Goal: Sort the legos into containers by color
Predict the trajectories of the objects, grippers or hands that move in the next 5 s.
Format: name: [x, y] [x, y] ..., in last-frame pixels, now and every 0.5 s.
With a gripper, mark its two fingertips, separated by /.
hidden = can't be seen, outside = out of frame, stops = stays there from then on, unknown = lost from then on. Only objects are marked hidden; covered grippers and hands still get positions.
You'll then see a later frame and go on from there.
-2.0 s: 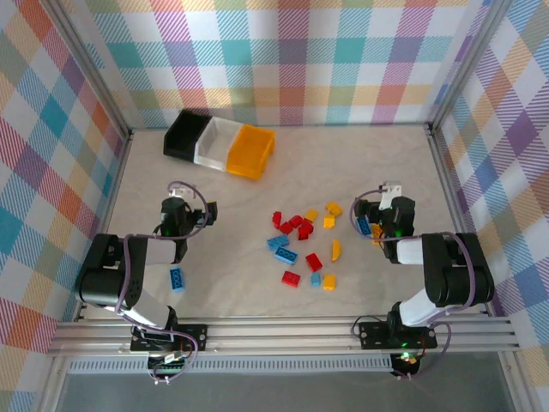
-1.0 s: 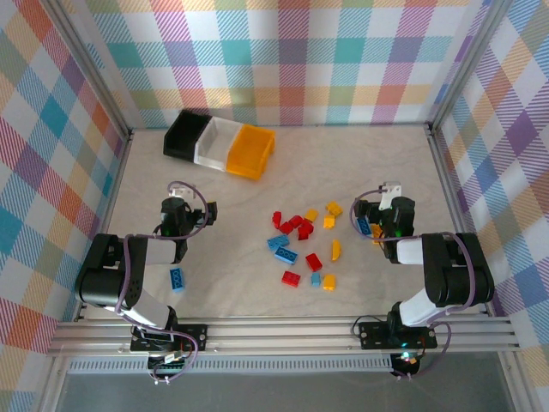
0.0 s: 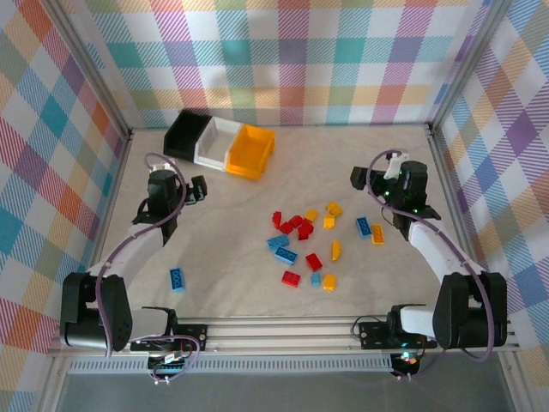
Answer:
black bin: [185, 136] [185, 136] [185, 136] [185, 136] [181, 139] [170, 157] [176, 174] [180, 184] stops
white bin: [217, 143] [217, 143] [217, 143] [217, 143] [213, 146] [206, 161] [213, 176] [218, 185] stops
yellow bin: [250, 151] [250, 151] [250, 151] [250, 151] [248, 154] [243, 166] [251, 179] [256, 187] stops
robot's left gripper: [167, 186]/[197, 180] [207, 170]/[236, 170] [246, 156]/[272, 159] [258, 156]/[271, 158] [262, 159]/[265, 159] [253, 173]/[257, 174] [270, 190]/[274, 190] [262, 188]/[285, 186] [175, 206]/[208, 194] [130, 237]/[163, 219] [123, 240]/[157, 222]
robot's right gripper: [355, 170]/[382, 173] [318, 204]/[342, 208] [315, 211]/[338, 215] [313, 210]/[336, 216] [312, 209]/[334, 214] [314, 214]/[336, 220] [319, 222]/[341, 227] [316, 234]/[339, 237] [248, 268]/[271, 256] [188, 288]/[207, 275] [168, 280]/[188, 268]

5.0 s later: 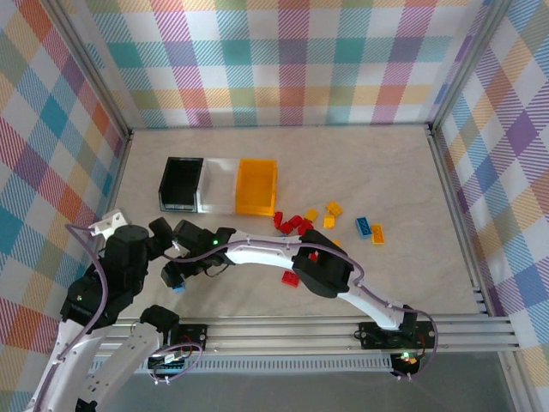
long blue brick: [177, 279] [177, 279] [199, 278] [224, 274] [250, 270] hidden [232, 227] hidden hidden [230, 229] [234, 224]
robot's left gripper: [123, 240]/[158, 222] [106, 250]/[140, 229] [107, 250]/[141, 229] [134, 245]/[167, 228] [144, 243]/[176, 227] [155, 243]/[186, 228] [167, 244]/[198, 232] [203, 236]/[233, 233] [219, 225]/[243, 228] [227, 223]/[239, 225] [227, 230]/[236, 231]
robot's right gripper: [168, 280]/[188, 268] [165, 281]/[183, 268] [188, 276]/[201, 266] [235, 260]/[249, 252] [242, 262]/[251, 257] [240, 229]/[251, 224] [249, 187]/[262, 183] [264, 222]/[284, 216] [272, 226]/[292, 219] [277, 226]/[298, 220] [278, 228]/[299, 222]

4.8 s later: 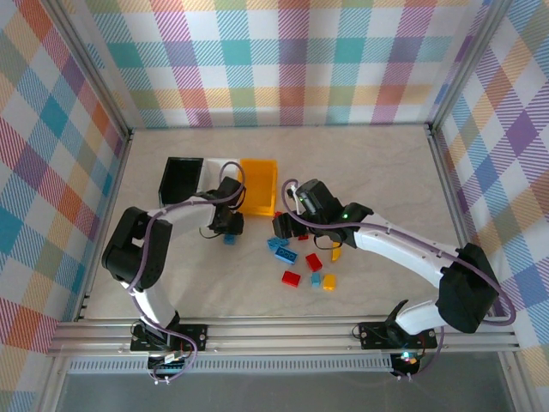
long blue brick: [230, 233] [241, 210] [253, 191] [263, 194] [261, 193] [261, 193] hidden hidden [262, 191] stops
long blue brick: [286, 255] [286, 255] [286, 255] [286, 255] [286, 257] hidden hidden [255, 197] stops
robot's left gripper: [228, 228]/[237, 228] [228, 213]/[237, 213] [251, 185]/[261, 185] [252, 184]/[268, 185] [234, 189]/[254, 189] [218, 210]/[240, 209] [208, 231]/[231, 229] [224, 256]/[247, 257] [248, 247]/[273, 252] [263, 235]/[289, 239] [262, 234]/[284, 238]
robot's right gripper: [277, 225]/[298, 219] [282, 248]/[301, 239] [275, 255]/[290, 243] [276, 259]/[288, 247] [278, 257]/[284, 249] [277, 245]/[283, 238] [250, 192]/[258, 187] [248, 194]/[259, 190] [279, 214]/[297, 206] [299, 240]/[320, 233] [300, 242]/[321, 236]

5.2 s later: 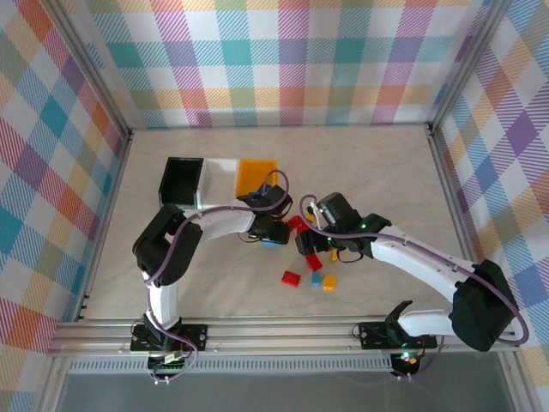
long blue brick: [272, 239] [268, 229] hidden [264, 185] [266, 174] [266, 174] [266, 174] [266, 174] hidden hidden hidden
small blue brick: [316, 279] [316, 279] [316, 279] [316, 279] [316, 279] [317, 279] [320, 278] [314, 266] hidden hidden hidden
robot's left gripper: [264, 235]/[282, 238] [258, 225]/[278, 228] [244, 184]/[266, 186] [247, 183]/[271, 185] [237, 205]/[263, 205] [235, 219]/[259, 218] [233, 225]/[257, 224] [229, 226]/[253, 224] [204, 221]/[230, 217] [201, 228]/[226, 223] [223, 241]/[247, 238]
robot's right gripper: [300, 243]/[321, 236] [304, 246]/[325, 239] [307, 260]/[328, 253] [308, 265]/[329, 259] [307, 272]/[327, 266] [310, 274]/[324, 270] [314, 275]/[321, 272] [301, 251]/[309, 248] [254, 194]/[262, 191] [251, 189]/[263, 184] [296, 225]/[316, 219]

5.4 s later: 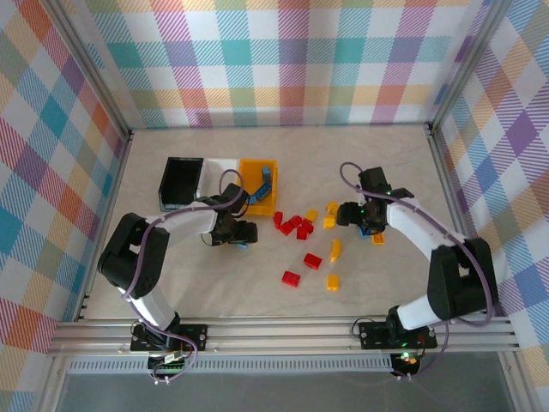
small blue brick: [242, 243] [236, 243] [234, 242] [244, 240] [254, 185] [259, 177] [259, 177] hidden hidden [259, 177] [259, 177]
long blue brick: [363, 227] [363, 227] [358, 229] [356, 229] [356, 229] [356, 228] hidden [262, 185] [251, 191] stops
long yellow brick: [377, 233] [454, 249] [473, 253] hidden hidden hidden hidden [473, 253] [473, 253] hidden hidden
robot's left gripper: [228, 240]/[252, 239] [228, 241]/[244, 241] [230, 241]/[239, 241] [241, 238]/[249, 238] [250, 195]/[259, 195] [249, 188]/[264, 187] [231, 184]/[253, 183] [219, 234]/[242, 233] [247, 250]/[273, 254] [268, 264]/[292, 272] [285, 267]/[309, 277]
robot's right gripper: [342, 220]/[365, 223] [349, 221]/[370, 226] [350, 229]/[363, 232] [352, 221]/[362, 224] [349, 228]/[362, 231] [351, 227]/[359, 229] [331, 196]/[338, 197] [258, 181]/[265, 180] [253, 185]/[267, 185] [289, 199]/[304, 199] [319, 239]/[340, 239]

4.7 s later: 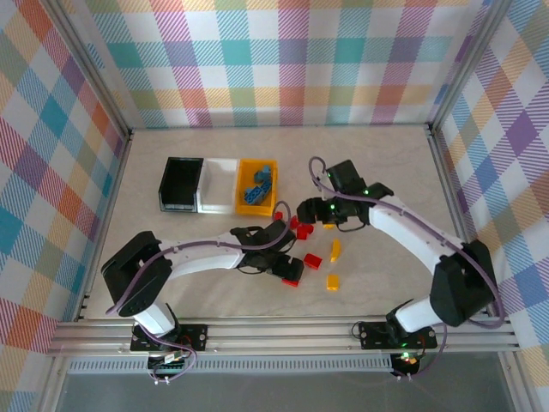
curved yellow brick: [335, 250] [335, 250] [335, 249] [336, 247] [325, 235] [269, 193] [224, 184] [218, 181] [220, 178] stops
robot's left gripper: [272, 263]/[297, 272] [287, 268]/[310, 278] [286, 268]/[308, 278] [285, 269]/[308, 278] [269, 270]/[296, 280] [215, 242]/[245, 240] [197, 246]/[226, 241] [200, 252]/[229, 247] [252, 265]/[279, 273] [278, 270]/[301, 280] [280, 271]/[298, 279]
robot's right gripper: [300, 217]/[317, 216] [324, 243]/[346, 243] [326, 246]/[343, 246] [332, 249]/[340, 249] [329, 235]/[336, 235] [259, 189]/[264, 189] [214, 180]/[218, 180] [211, 179]/[221, 178] [302, 207]/[321, 208] [328, 261]/[347, 262] [327, 268]/[346, 269]

